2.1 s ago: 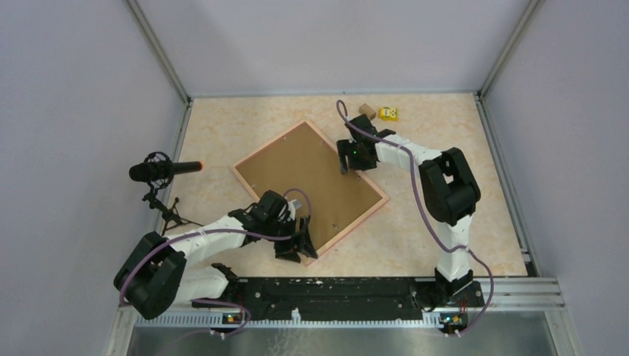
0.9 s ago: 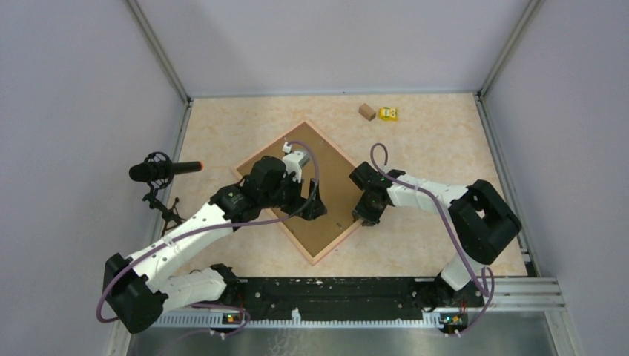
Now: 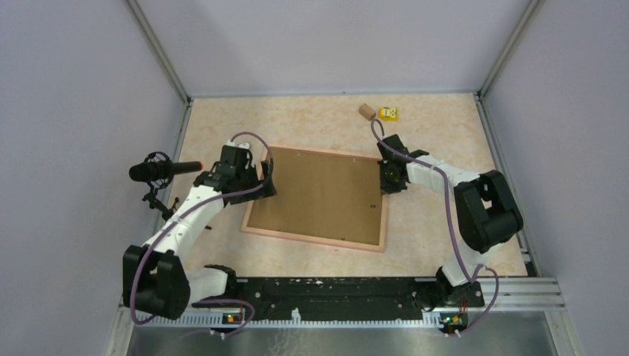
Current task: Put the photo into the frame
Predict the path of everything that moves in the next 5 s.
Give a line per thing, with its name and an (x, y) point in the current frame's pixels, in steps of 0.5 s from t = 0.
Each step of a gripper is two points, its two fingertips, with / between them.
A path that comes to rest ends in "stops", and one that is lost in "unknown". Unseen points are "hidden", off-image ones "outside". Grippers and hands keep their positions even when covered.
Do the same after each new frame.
robot's left gripper: (250, 199)/(276, 193) (248, 212)/(272, 205) (251, 213)/(275, 206) (252, 214)/(276, 206) (252, 214)/(275, 206) (252, 214)/(276, 206) (264, 193)/(285, 190) (322, 215)/(332, 242) (351, 241)/(354, 272) (352, 229)/(353, 247) (338, 214)/(353, 245)
robot's right gripper: (387, 192)/(388, 192) (384, 193)/(399, 194) (381, 201)/(395, 206) (379, 204)/(391, 208) (385, 205)/(390, 206) (387, 202)/(392, 202) (392, 208)/(397, 208) (393, 219)/(393, 219) (387, 213)/(388, 213) (382, 208)/(382, 208) (369, 228)/(386, 233)

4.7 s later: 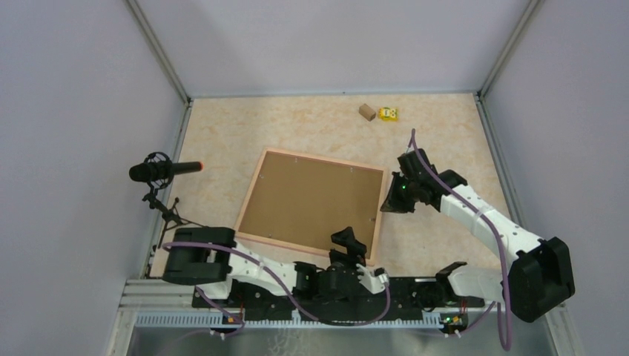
pink picture frame: (314, 202) (315, 201) (316, 201) (327, 191) (327, 189) (330, 177) (330, 156) (352, 132) (368, 187) (410, 203) (429, 205)
robot's left gripper: (351, 228)/(354, 250) (331, 215)/(346, 246) (344, 244)/(349, 275) (348, 235)/(351, 261) (350, 218)/(351, 232) (355, 207)/(355, 212) (353, 170)/(356, 177) (329, 122)/(335, 126) (315, 159)/(317, 156) (369, 170)/(370, 166) (393, 168)/(395, 165)
robot's right gripper: (382, 208)/(383, 208) (367, 239)/(379, 242) (378, 236)/(379, 236) (389, 228)/(390, 228) (388, 226)/(390, 226) (381, 207)/(395, 211) (423, 148)/(446, 149) (423, 153)/(449, 157) (403, 163)/(430, 169) (405, 167)/(432, 173) (407, 172)/(433, 178)

